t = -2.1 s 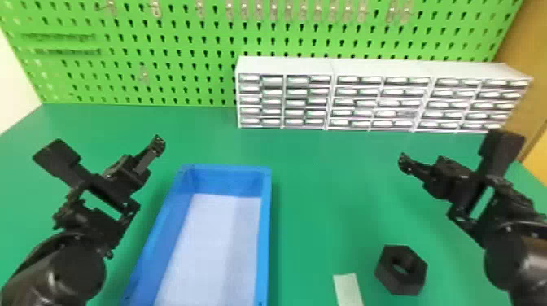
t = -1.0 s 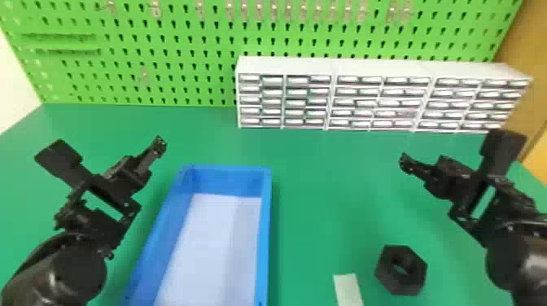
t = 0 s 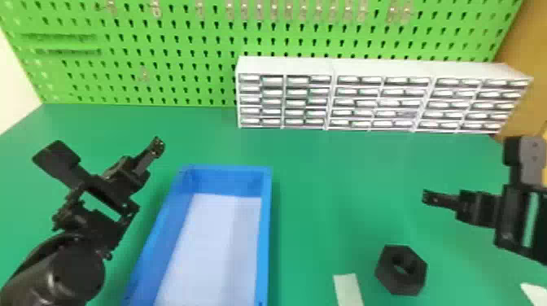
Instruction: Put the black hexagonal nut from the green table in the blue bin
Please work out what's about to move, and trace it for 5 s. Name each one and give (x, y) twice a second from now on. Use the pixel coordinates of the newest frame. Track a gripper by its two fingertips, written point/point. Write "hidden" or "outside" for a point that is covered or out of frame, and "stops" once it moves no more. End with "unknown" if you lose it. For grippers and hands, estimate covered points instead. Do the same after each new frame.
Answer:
robot's right gripper: (422, 194)/(461, 199) (454, 202)/(501, 208) (453, 202)/(502, 208) (442, 230)/(489, 237) (431, 239)/(477, 245) (427, 248)/(473, 254) (418, 253)/(462, 258) (410, 258)/(453, 262) (409, 262)/(452, 267) (409, 265)/(452, 271) (408, 271)/(451, 276)

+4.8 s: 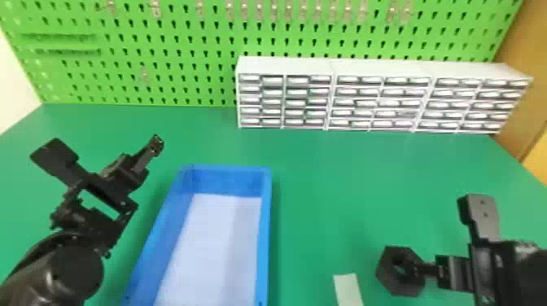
black hexagonal nut: (401, 271) (403, 277) (403, 277) (403, 277) (405, 277) (413, 276) (412, 274) (413, 267) (421, 235) (419, 201) (376, 156)
robot's right gripper: (408, 268)/(452, 273) (408, 271)/(452, 277) (408, 270)/(452, 276) (407, 271)/(450, 276) (407, 272)/(448, 276) (413, 273)/(431, 275) (413, 273)/(426, 274) (418, 268)/(431, 269) (439, 241)/(449, 242) (430, 192)/(440, 192) (397, 131)/(407, 130)

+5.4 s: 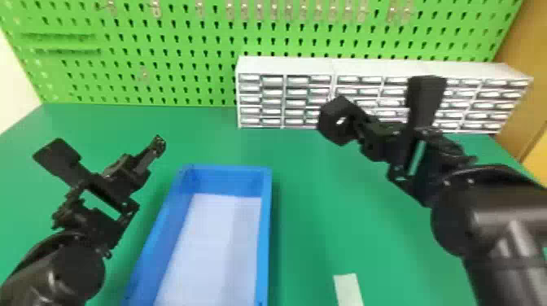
black hexagonal nut: (341, 121) (279, 133) (244, 151) (228, 171) (212, 192) (208, 199) stops
robot's right gripper: (344, 115)/(352, 114) (278, 124)/(285, 122) (235, 148)/(242, 145) (218, 170)/(225, 166) (213, 178)/(236, 165) (214, 182)/(247, 162) (223, 176)/(256, 158) (296, 150)/(330, 140) (371, 152)/(411, 147) (446, 170)/(491, 175) (485, 178)/(530, 192)

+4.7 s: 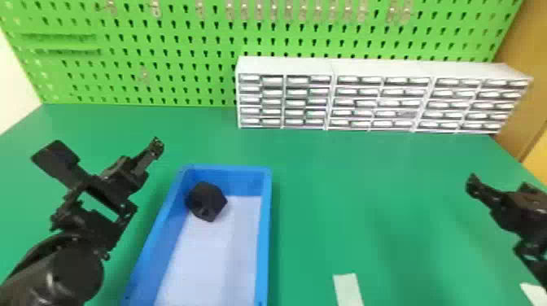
robot's right gripper: (470, 174)/(517, 182) (481, 175)/(522, 190) (467, 171)/(507, 184) (445, 172)/(484, 182) (437, 172)/(476, 180) (431, 171)/(470, 178) (429, 171)/(469, 177) stops

